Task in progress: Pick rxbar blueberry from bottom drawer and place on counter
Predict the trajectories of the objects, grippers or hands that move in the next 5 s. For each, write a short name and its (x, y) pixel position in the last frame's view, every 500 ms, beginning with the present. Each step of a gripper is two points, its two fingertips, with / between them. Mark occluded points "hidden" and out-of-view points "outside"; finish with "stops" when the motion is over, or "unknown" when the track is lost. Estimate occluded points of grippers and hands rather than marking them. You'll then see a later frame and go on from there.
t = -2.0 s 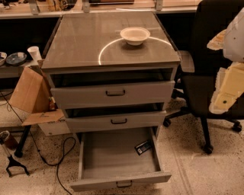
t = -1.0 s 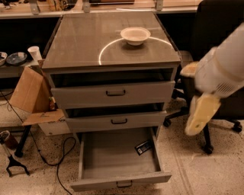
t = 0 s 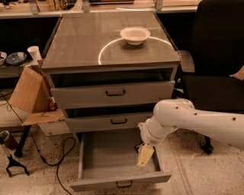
robot gripper: (140, 166)/(138, 125) (141, 164)/(140, 123) (140, 163)/(141, 121) (146, 155)/(150, 119) (152, 154)/(156, 121) (157, 160)/(159, 128) (159, 161)/(159, 130) (155, 162)/(154, 131) (144, 158)/(140, 129) stops

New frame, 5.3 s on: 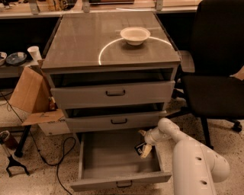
robot gripper: (142, 157)/(139, 131) (142, 156)/(140, 130) (143, 155)/(142, 129) (144, 155)/(143, 129) (144, 155)/(145, 129) (144, 157)/(144, 131) (145, 158)/(144, 133) (144, 158)/(143, 132) (143, 157)/(142, 132) (141, 157)/(141, 132) (139, 156)/(140, 131)

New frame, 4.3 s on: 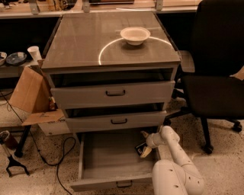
robot gripper: (142, 157)/(141, 132) (140, 156)/(140, 131) (138, 155)/(139, 130) (140, 156)/(141, 131) (141, 157)/(141, 132) (142, 158)/(142, 132) (145, 160)/(145, 134) (148, 162)/(146, 136) (147, 162)/(145, 136) (146, 161)/(143, 136) (145, 160)/(141, 135)

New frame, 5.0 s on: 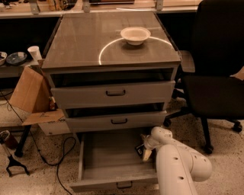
dark blue rxbar blueberry bar: (144, 148) (144, 148) (144, 148) (144, 149) (144, 151) (145, 153) (146, 153) (147, 153) (148, 153) (150, 152) (152, 150)
robot gripper: (145, 160)/(141, 135) (145, 160)/(141, 135) (146, 163)/(142, 137) (147, 163)/(142, 140) (146, 161)/(143, 143) (145, 158)/(143, 147) (145, 158)/(144, 147) (146, 157)/(145, 147) (146, 153)/(145, 147) (149, 151)/(148, 146) (151, 149)/(150, 145)

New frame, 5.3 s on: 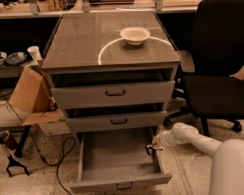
dark blue rxbar blueberry bar: (154, 149) (166, 145) (178, 136) (187, 128) (187, 126) (191, 119) (199, 104) (198, 85) (192, 69) (184, 57) (170, 44)
robot gripper: (153, 148)/(152, 144) (165, 144)/(164, 139) (178, 134)/(177, 130) (187, 127)/(186, 122) (188, 125)/(187, 120) (191, 119)/(190, 114) (200, 104)/(200, 99) (199, 85)/(199, 79) (193, 69)/(193, 63) (185, 55)/(185, 50) (171, 41)/(171, 36)

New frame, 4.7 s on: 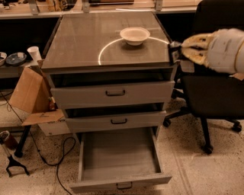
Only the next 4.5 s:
dark blue rxbar blueberry bar: (182, 52) (165, 40) (147, 27) (140, 33) (138, 40) (140, 45) (143, 50) (144, 52) (144, 53) (144, 54)
robot gripper: (182, 50)/(182, 45) (165, 37)/(165, 32) (149, 24)/(148, 18) (141, 28)/(141, 23) (138, 35)/(138, 29) (139, 40)/(140, 35) (141, 45)/(141, 40) (142, 47)/(142, 42) (142, 54)/(143, 36) (142, 61)/(143, 29)

